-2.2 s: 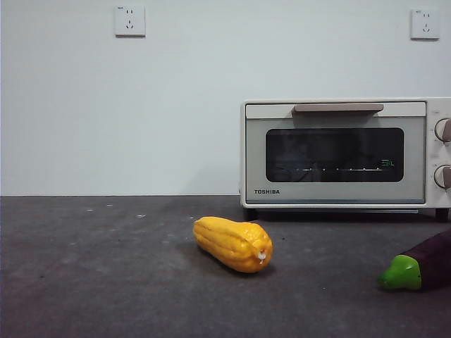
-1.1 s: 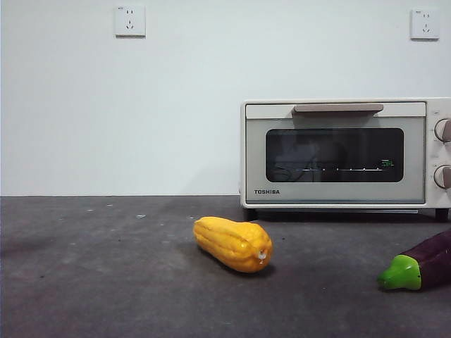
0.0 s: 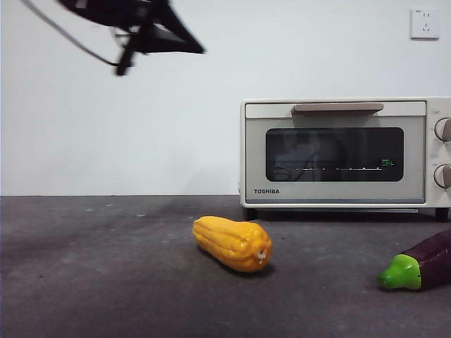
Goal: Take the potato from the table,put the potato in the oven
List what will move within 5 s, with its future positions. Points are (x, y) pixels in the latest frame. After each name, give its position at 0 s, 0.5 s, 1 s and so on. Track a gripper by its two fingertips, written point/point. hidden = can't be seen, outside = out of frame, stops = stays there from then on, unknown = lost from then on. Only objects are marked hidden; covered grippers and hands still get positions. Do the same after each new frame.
toaster oven door with glass window: (335, 153) (335, 153) (335, 153) (335, 153) (335, 153) (337, 152) (341, 154) (346, 160) (349, 171) (351, 200) (352, 210)
left gripper: (203, 53)/(205, 51) (270, 40)/(272, 38) (315, 54)/(317, 51) (314, 97)/(316, 94) (320, 104)/(323, 102) (316, 106)/(319, 104) (323, 116)/(327, 114) (337, 131)/(341, 129) (353, 160)/(358, 158) (356, 183)/(360, 182) (360, 154)/(365, 152)

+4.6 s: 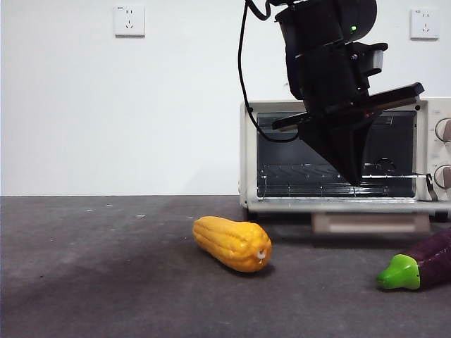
left gripper: (356, 187)/(360, 185) (362, 145)/(366, 144) outside outside outside outside outside outside outside outside outside

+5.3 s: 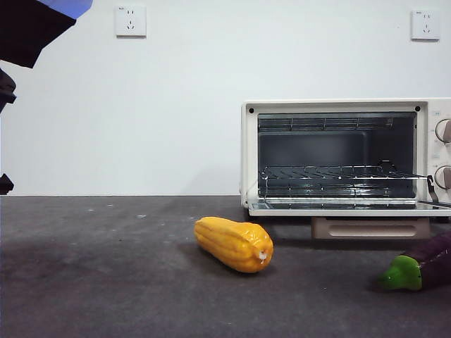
brown potato: hidden hidden (21, 65) (353, 30) (349, 76) (344, 133) (344, 142) (341, 141) (333, 156) stops
right gripper: outside outside (0, 60)/(55, 81) (338, 49)/(371, 37) (330, 90)/(371, 82) (320, 142)/(371, 140) (321, 149)/(368, 150) (319, 147)/(364, 150) (311, 160)/(358, 162) (322, 134)/(380, 138) (369, 43)/(438, 46)

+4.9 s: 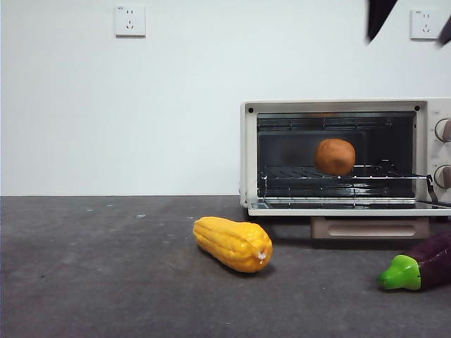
brown potato: (334, 157) (334, 157) (334, 157) (334, 157) (334, 157) (334, 157) (334, 157) (334, 157) (335, 156) (334, 151) (331, 146)
toaster oven door with glass window: (352, 211) (352, 211) (352, 211) (352, 211) (352, 211) (352, 211) (352, 211) (352, 210) (352, 208) (353, 190) (350, 169)
left gripper: outside outside outside (194, 82)/(198, 79) (213, 153)/(215, 150) (227, 193)/(230, 190) (241, 220)/(244, 217) (247, 222)/(250, 219) (251, 221)/(253, 218) (255, 211)/(258, 208) (258, 192)/(260, 189)

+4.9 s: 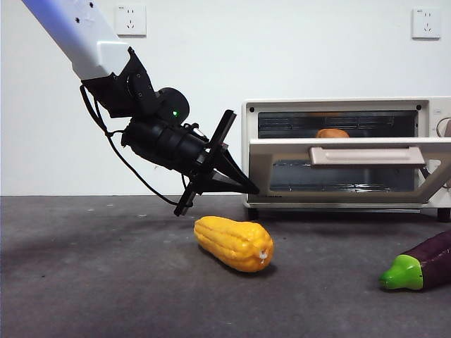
brown potato: (331, 146) (328, 146) (325, 146) (323, 151) stops
toaster oven door with glass window: (350, 170) (346, 159) (342, 154) (337, 153) stops
left gripper: (257, 194)/(259, 191) (265, 179)/(267, 176) (270, 161)/(271, 159) (272, 140)/(273, 138) (269, 73)/(270, 71) outside outside outside outside outside outside

